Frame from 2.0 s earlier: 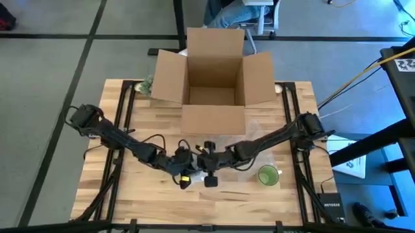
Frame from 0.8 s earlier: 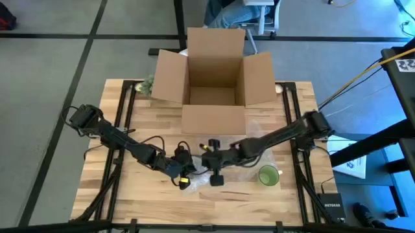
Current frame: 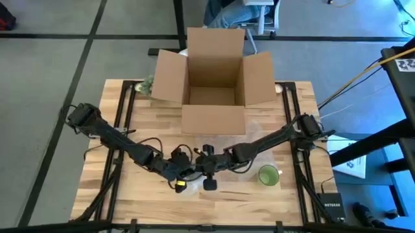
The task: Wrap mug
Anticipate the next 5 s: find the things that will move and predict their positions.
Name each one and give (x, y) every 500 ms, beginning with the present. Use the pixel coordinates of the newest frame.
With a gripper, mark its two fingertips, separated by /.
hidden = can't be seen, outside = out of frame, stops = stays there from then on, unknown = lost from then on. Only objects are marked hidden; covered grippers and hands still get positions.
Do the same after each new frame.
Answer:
left gripper: (195, 173)/(194, 169) (189, 159)/(187, 156) (197, 175)/(195, 168) (198, 175)/(196, 171) stops
right gripper: (195, 170)/(195, 166) (195, 170)/(195, 166) (196, 170)/(196, 166) (195, 170)/(195, 165) (193, 172)/(192, 167) (193, 172)/(192, 168) (193, 173)/(192, 169) (196, 180)/(195, 173) (200, 186)/(200, 179) (200, 183)/(200, 176) (200, 179)/(201, 172)

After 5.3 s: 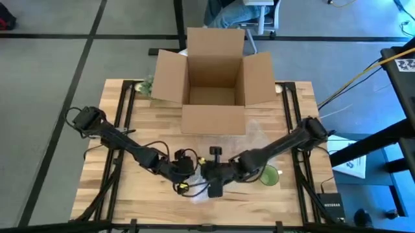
left gripper: (196, 174)/(195, 172) (198, 176)/(197, 174) (200, 178)/(199, 176) (200, 180)/(199, 177) (200, 180)/(198, 177) (200, 181)/(199, 178) (200, 182)/(199, 179) (200, 184)/(198, 181) (199, 187)/(197, 183) (200, 186)/(199, 182) (192, 182)/(191, 178)
right gripper: (200, 177)/(201, 170) (205, 181)/(206, 174) (209, 185)/(211, 178) (205, 179)/(207, 173) (203, 181)/(204, 177) (202, 184)/(202, 181) (200, 183)/(200, 181) (198, 183)/(199, 181) stops

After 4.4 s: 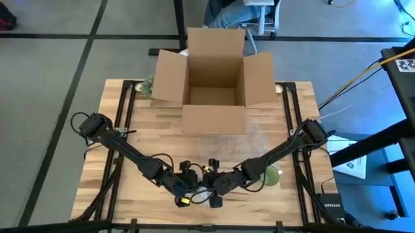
clear bubble wrap sheet: (198, 185) (196, 185) (194, 185) (193, 186) (194, 188) (195, 189) (195, 191) (195, 191) (196, 194) (197, 196) (198, 197)
white mug: (198, 184) (196, 184) (193, 184) (192, 185) (192, 186) (192, 187) (193, 188) (193, 190) (195, 192) (197, 195) (197, 195)
left gripper: (202, 187)/(200, 183) (194, 183)/(193, 179) (186, 178)/(185, 175) (184, 175)/(182, 173) (182, 176)/(181, 174) (181, 180)/(180, 178) (181, 182)/(180, 179) (185, 180)/(184, 176) (188, 185)/(186, 180) (190, 189)/(188, 184) (189, 192)/(188, 188)
right gripper: (198, 184)/(198, 182) (197, 185)/(197, 182) (196, 186)/(196, 183) (196, 186)/(196, 182) (198, 185)/(198, 180) (201, 183)/(201, 178) (206, 185)/(206, 178) (207, 193)/(208, 187) (200, 192)/(201, 189) stops

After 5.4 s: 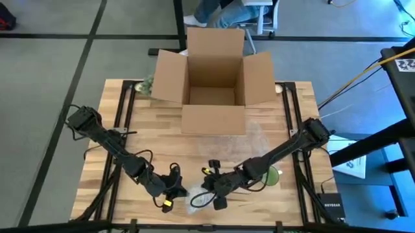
clear bubble wrap sheet: (198, 197) (198, 197) (198, 196) (198, 196) (198, 196) (199, 196) (200, 196) (202, 197) (205, 195) (206, 193) (201, 192)
white mug: (198, 196) hidden hidden hidden hidden hidden hidden hidden hidden (206, 192) (200, 192)
left gripper: (189, 195)/(187, 192) (189, 194)/(188, 191) (189, 194)/(188, 190) (175, 198)/(174, 195) (186, 192)/(184, 188) (191, 194)/(190, 189) (192, 196)/(191, 192) (193, 197)/(191, 194) (193, 198)/(191, 196) (190, 196)/(189, 193) (189, 194)/(187, 189)
right gripper: (200, 187)/(201, 184) (195, 191)/(195, 188) (189, 195)/(189, 191) (188, 195)/(187, 192) (188, 195)/(187, 192) (189, 195)/(188, 192) (189, 196)/(188, 192) (189, 197)/(188, 192) (195, 198)/(194, 191) (204, 203)/(204, 194) (198, 199)/(198, 191)

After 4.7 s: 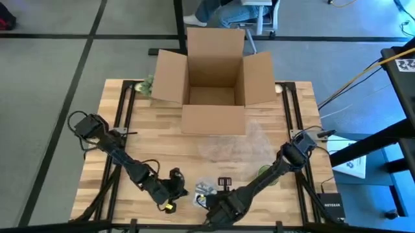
clear bubble wrap sheet: (206, 193) (198, 191) (191, 190) (191, 188) (191, 187) (190, 185) (191, 185) stops
white mug: (206, 192) (198, 191) (191, 190) (191, 189) stops
left gripper: (189, 194)/(187, 192) (189, 194)/(187, 188) (189, 193)/(188, 185) (192, 191)/(191, 184) (192, 191)/(192, 184) (182, 193)/(182, 186) (184, 191)/(184, 184) (190, 188)/(190, 181) (196, 186)/(196, 178) stops
right gripper: (206, 205)/(206, 195) (195, 196)/(194, 189) (187, 190)/(186, 185) (192, 191)/(191, 187) (194, 190)/(194, 187) stops

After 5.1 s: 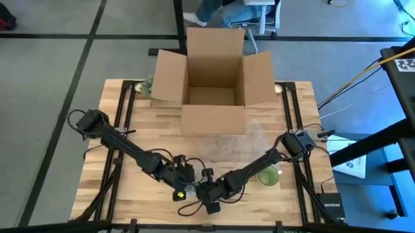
clear bubble wrap sheet: (193, 184) (195, 185) (198, 183) (198, 183) (198, 183) (197, 183) (196, 182) (194, 181) (189, 181) (195, 177) (203, 173)
white mug: (193, 187) (195, 188) (197, 187) (197, 187) (197, 187) (197, 186) (195, 185) (194, 184) (189, 183) (195, 179) (202, 175)
left gripper: (196, 185)/(196, 180) (199, 187)/(199, 183) (202, 184)/(201, 181) (202, 184)/(201, 181) (202, 184)/(201, 181) (200, 183)/(200, 180) (197, 181)/(196, 178) (193, 179)/(193, 176) (181, 175)/(180, 172) stops
right gripper: (196, 191)/(196, 188) (197, 191)/(197, 187) (202, 190)/(202, 183) (203, 189)/(202, 183) (203, 188)/(202, 182) (203, 186)/(202, 181) (202, 185)/(201, 180) (201, 183)/(201, 179) (195, 188)/(194, 184) (189, 186)/(187, 183) (191, 182)/(190, 179)

